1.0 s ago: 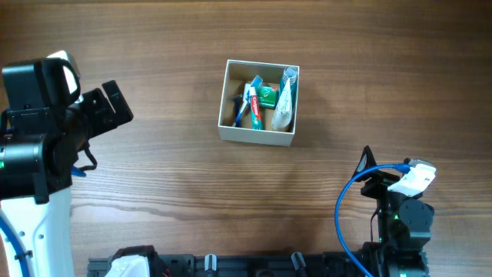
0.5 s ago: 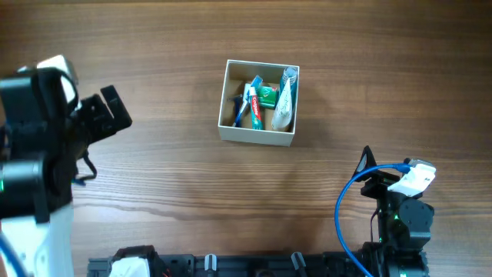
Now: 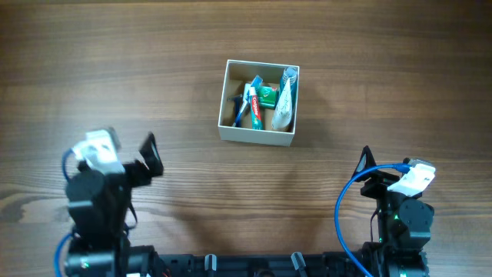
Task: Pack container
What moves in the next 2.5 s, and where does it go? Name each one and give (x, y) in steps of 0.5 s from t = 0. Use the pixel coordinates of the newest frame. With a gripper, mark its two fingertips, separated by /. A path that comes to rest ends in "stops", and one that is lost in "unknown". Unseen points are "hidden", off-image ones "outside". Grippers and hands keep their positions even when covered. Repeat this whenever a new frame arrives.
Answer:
robot's left gripper: (110, 144)/(152, 136) (133, 164)/(171, 161) (143, 162)/(181, 164) stops

